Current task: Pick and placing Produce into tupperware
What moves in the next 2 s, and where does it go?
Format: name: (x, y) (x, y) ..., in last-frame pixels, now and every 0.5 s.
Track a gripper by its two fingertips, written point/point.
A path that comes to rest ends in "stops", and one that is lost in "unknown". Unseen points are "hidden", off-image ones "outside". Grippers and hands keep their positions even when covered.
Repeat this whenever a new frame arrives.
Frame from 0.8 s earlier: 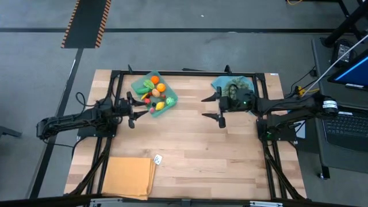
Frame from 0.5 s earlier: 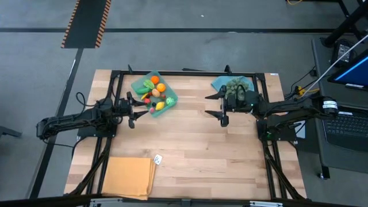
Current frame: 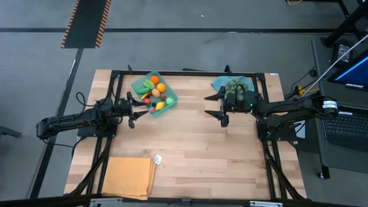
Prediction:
robot's right gripper: (205, 111)/(205, 99) (222, 123)/(220, 111) (235, 129)/(231, 117) (238, 127)/(235, 115) (238, 127)/(234, 115)

